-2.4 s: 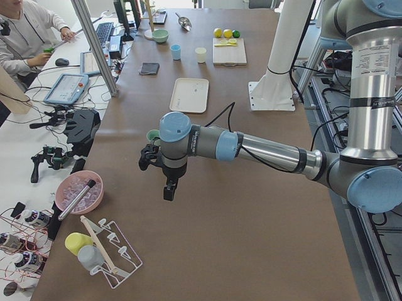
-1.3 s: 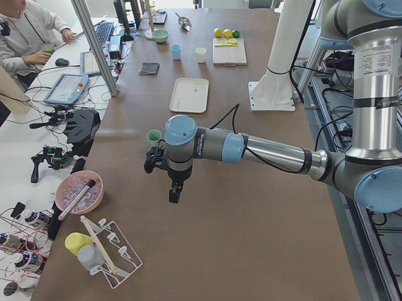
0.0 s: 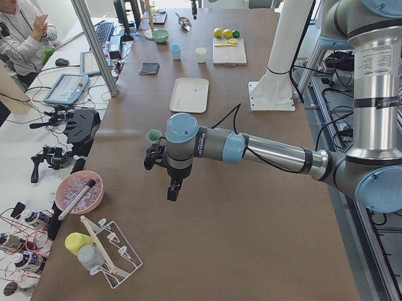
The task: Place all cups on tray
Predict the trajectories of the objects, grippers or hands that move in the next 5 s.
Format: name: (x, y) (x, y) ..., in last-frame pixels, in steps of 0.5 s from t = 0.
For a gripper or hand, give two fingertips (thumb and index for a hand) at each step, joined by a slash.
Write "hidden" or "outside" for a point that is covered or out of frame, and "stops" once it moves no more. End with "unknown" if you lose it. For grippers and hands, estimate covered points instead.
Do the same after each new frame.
cream cup: (201, 55) (201, 55) (201, 55) (201, 55) (200, 55) (198, 55) (197, 60) (197, 68) (196, 71) (195, 75) (195, 77)
hand on the left: (41, 18)/(47, 15) (54, 20)/(59, 18) (47, 29)/(52, 28) (38, 38)/(43, 38) (33, 48)/(36, 50) (36, 63)/(38, 66) (38, 70)/(38, 73) (37, 71)/(38, 75) (36, 74)/(35, 79) (35, 77)/(32, 83) (37, 73)/(37, 78)
hand on the right: (43, 25)/(47, 23) (48, 5)/(54, 3) (45, 13)/(50, 12) (41, 26)/(45, 27) (40, 37)/(43, 39) (46, 45)/(49, 47) (47, 48)/(51, 50) stops
robot's left gripper: (174, 198)/(181, 177) (174, 199)/(182, 178) (174, 198)/(181, 177) (173, 197)/(181, 177) (174, 195)/(180, 174) (176, 184)/(178, 164) (186, 164)/(186, 147) (198, 151)/(197, 136) (204, 145)/(204, 133) (204, 145)/(203, 134) (203, 137)/(203, 136)
robot's right gripper: (195, 20)/(194, 16) (196, 37)/(195, 32) (197, 46)/(196, 42) (200, 51)/(198, 47) (200, 53)/(199, 51) (198, 52)/(198, 52) (196, 56)/(196, 56) (197, 65)/(197, 65) (197, 69)/(197, 69) (196, 71)/(196, 71) (196, 74)/(196, 73)

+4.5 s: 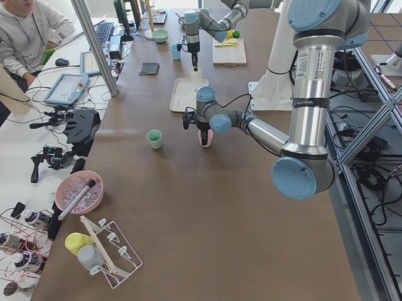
pink cup: (205, 139) (203, 131) (197, 111) (195, 103) (196, 100) stops
blue cup: (176, 52) (176, 52) (176, 52) (176, 52) (176, 52) (176, 52) (176, 52) (176, 52) (176, 54) (176, 56) (178, 60)
hand on the left: (35, 77)/(32, 83) (37, 73)/(37, 77) stops
robot's left gripper: (203, 145)/(203, 135) (203, 136)/(203, 135) (197, 114)/(197, 114) (192, 102)/(192, 102) (194, 100)/(194, 100) (197, 101)/(197, 101) (198, 101)/(198, 99) (196, 101)/(195, 91) (183, 104)/(184, 93) (170, 117)/(173, 105) (162, 135)/(167, 123)
robot's right gripper: (196, 72)/(196, 71) (196, 74)/(196, 73) (196, 75)/(196, 75) (197, 76)/(197, 76) (192, 69)/(192, 64) (183, 53)/(183, 48) (177, 45)/(177, 39) (176, 46)/(176, 40) (177, 48)/(177, 44) (176, 49)/(176, 49) (179, 59)/(179, 59)

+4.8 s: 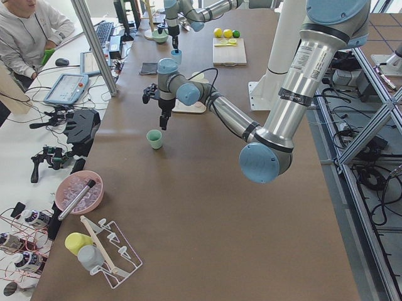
blue cup: (177, 57) (181, 66) (185, 75) (189, 82) stops
green cup: (155, 139) (155, 139) (155, 139) (155, 138) (156, 132) (157, 125) (164, 115) (174, 103) (181, 95) stops
robot's left gripper: (164, 130)/(169, 118) (157, 143)/(162, 130) (150, 147)/(155, 135) (146, 148)/(151, 136) (149, 150)/(153, 138) (155, 139)/(156, 134) (162, 109)/(162, 109) (176, 95)/(176, 95) (183, 96)/(183, 96) (184, 97)/(183, 92) (177, 99)/(177, 88)
robot's right gripper: (177, 54)/(177, 54) (184, 68)/(184, 68) (189, 76)/(189, 76) (190, 79)/(190, 77) (186, 71)/(188, 66) (179, 58)/(182, 52) (181, 56)/(182, 50) (181, 55)/(183, 49) (181, 54)/(183, 48) (182, 54)/(183, 48) (178, 48)/(180, 42)

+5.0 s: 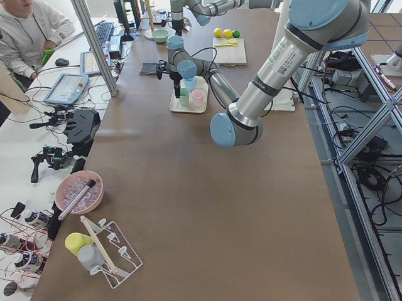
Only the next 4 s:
hand on the left: (38, 72)/(38, 77) (38, 72)/(38, 77) (38, 73)/(38, 77) (39, 70)/(40, 74) (42, 64)/(45, 66) (42, 56)/(46, 57) (35, 41)/(36, 41) (27, 26)/(25, 25) (20, 13)/(15, 10)
robot's left gripper: (178, 99)/(177, 87) (163, 128)/(168, 115) (162, 185)/(170, 167) (176, 208)/(183, 188) stops
robot's right gripper: (179, 49)/(180, 43) (178, 34)/(178, 28) (184, 21)/(183, 15) (189, 14)/(187, 9) (191, 11)/(190, 5) (193, 11)/(192, 5) stops

